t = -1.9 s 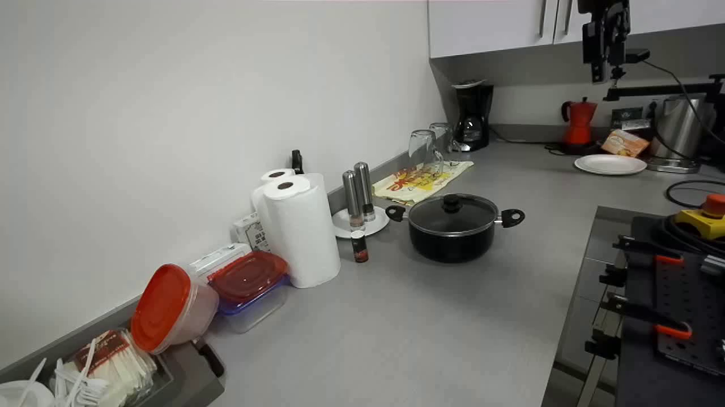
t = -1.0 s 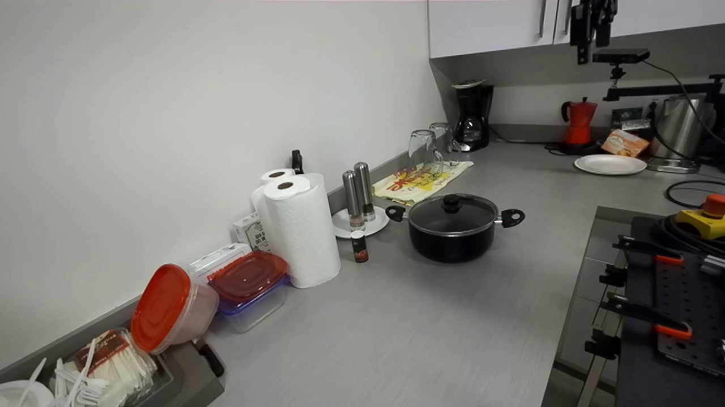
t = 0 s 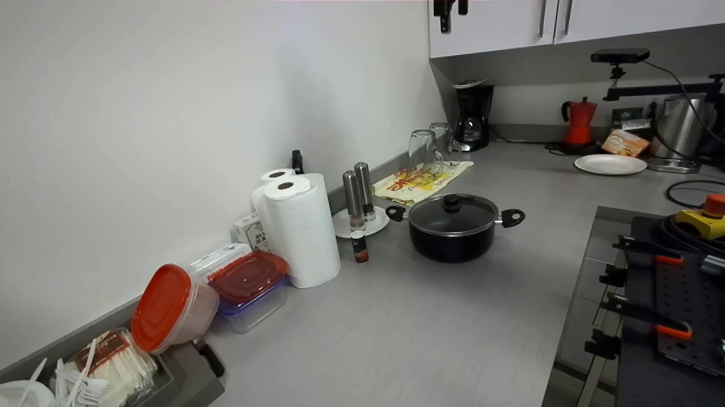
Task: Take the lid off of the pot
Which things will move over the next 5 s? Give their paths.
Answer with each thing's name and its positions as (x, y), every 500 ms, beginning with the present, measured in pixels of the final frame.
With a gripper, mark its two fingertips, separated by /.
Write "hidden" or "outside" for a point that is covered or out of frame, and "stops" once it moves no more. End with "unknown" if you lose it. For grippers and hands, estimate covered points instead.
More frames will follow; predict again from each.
gripper: (463, 13)/(447, 31) (459, 102)/(447, 117) (468, 159)/(461, 176) (477, 181)/(469, 200) (470, 169)/(460, 188) (467, 174)/(457, 192) (463, 181)/(453, 199) (461, 189)/(452, 207) stops

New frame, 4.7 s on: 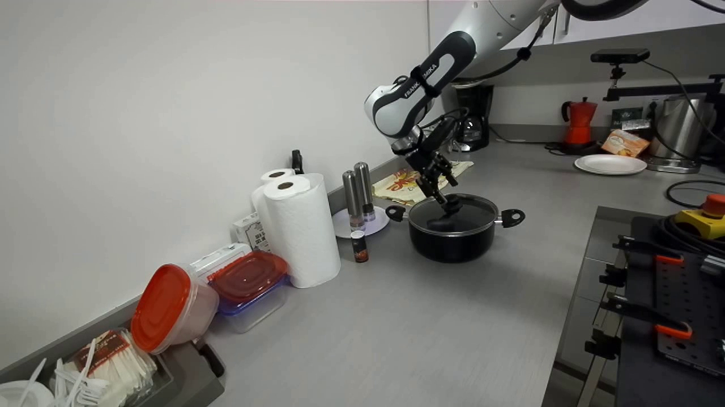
glass pot lid: (452, 214) (453, 214) (452, 211) (442, 188) (433, 165) (399, 146) (370, 165) (380, 220) (397, 280) (410, 329) (408, 332)
gripper: (456, 185)/(446, 203) (458, 191)/(449, 206) (458, 195)/(453, 204) (455, 189)/(450, 199) (440, 148)/(435, 157) (405, 122)/(402, 132) (371, 133)/(371, 147) (370, 194)/(375, 209) (386, 262)/(395, 279) (398, 297)/(409, 315) (395, 297)/(403, 316)

